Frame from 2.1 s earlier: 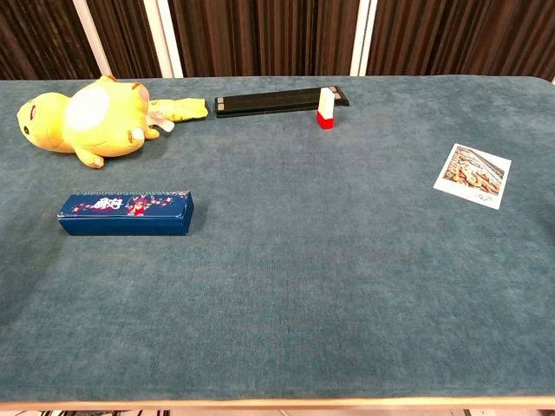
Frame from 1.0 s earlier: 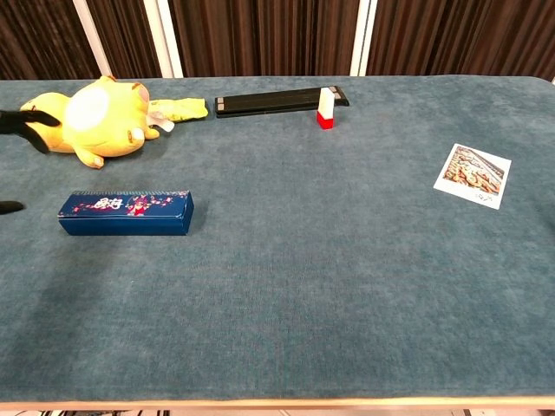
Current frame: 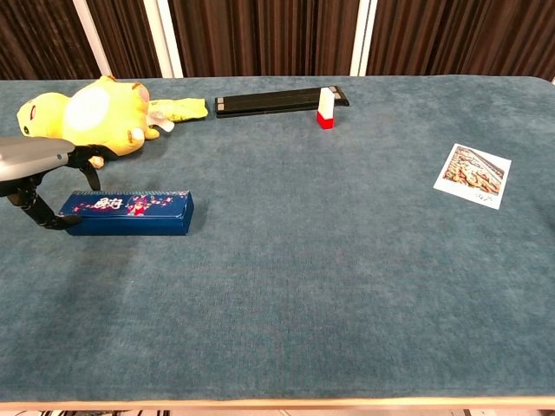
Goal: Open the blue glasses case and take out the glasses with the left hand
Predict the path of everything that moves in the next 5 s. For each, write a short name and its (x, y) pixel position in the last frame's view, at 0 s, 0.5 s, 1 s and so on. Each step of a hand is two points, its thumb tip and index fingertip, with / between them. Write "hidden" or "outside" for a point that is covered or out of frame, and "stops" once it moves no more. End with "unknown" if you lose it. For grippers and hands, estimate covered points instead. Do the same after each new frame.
blue glasses case: (127, 213) (126, 212) (129, 209) (129, 206) (133, 198) (135, 198) (135, 208) (135, 224) (139, 237) stops
left robot hand: (81, 219)/(117, 158) (81, 217)/(116, 160) (85, 209)/(120, 157) (97, 192)/(124, 144) (86, 185)/(115, 119) (62, 211)/(98, 153) (63, 244)/(101, 198) (79, 271)/(114, 233) (124, 254)/(172, 194) (151, 217)/(202, 179) (171, 219)/(220, 188)

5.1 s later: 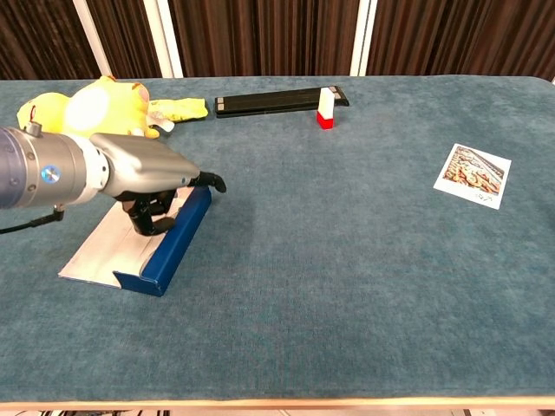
blue glasses case: (140, 239) (124, 245) (91, 280) (95, 303) (94, 303) (94, 303) (94, 303) (94, 303) (93, 295) (91, 281) (76, 237)
wire-rimmed glasses: (166, 239) (153, 242) (126, 256) (118, 266) (117, 267) (117, 267) (117, 267) (117, 267) (115, 259) (111, 245) (90, 209)
left robot hand: (174, 222)/(224, 191) (148, 212)/(189, 194) (76, 225)/(118, 210) (47, 244)/(84, 228) (71, 239)/(101, 214) (106, 250)/(126, 229) (110, 248)/(130, 233) (112, 250)/(131, 238) (110, 244)/(126, 231) (108, 231)/(121, 218) (88, 196)/(97, 181)

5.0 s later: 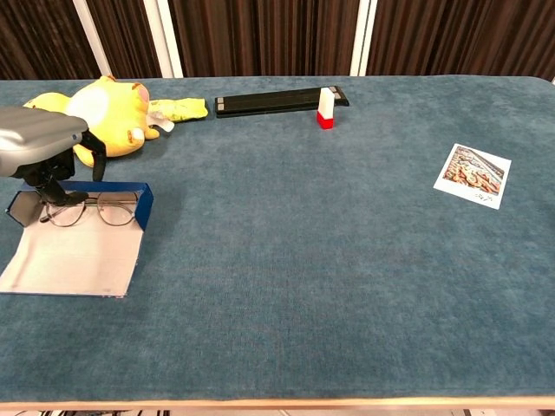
blue glasses case: (76, 237) (70, 225) (74, 217) (70, 211) (71, 217) (82, 220) stops
wire-rimmed glasses: (90, 209) (82, 198) (83, 191) (68, 234) (59, 263) (59, 263) (59, 263) (59, 263) (59, 263) (68, 254) (94, 243)
left robot hand: (88, 196)/(97, 181) (81, 184)/(88, 169) (81, 176)/(88, 160) (73, 170)/(80, 154) (75, 179)/(82, 160) (60, 186)/(75, 149) (45, 228)/(56, 209) (50, 252)/(59, 236) (59, 258)/(65, 246) (69, 247)/(73, 241) (94, 234)/(97, 233)

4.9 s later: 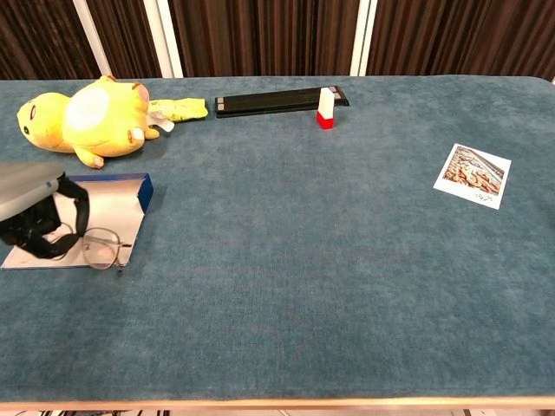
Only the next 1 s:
wire-rimmed glasses: (77, 245) (161, 236) (201, 250)
left robot hand: (78, 236)/(81, 235) (160, 228)/(162, 225) (191, 238)/(198, 207)

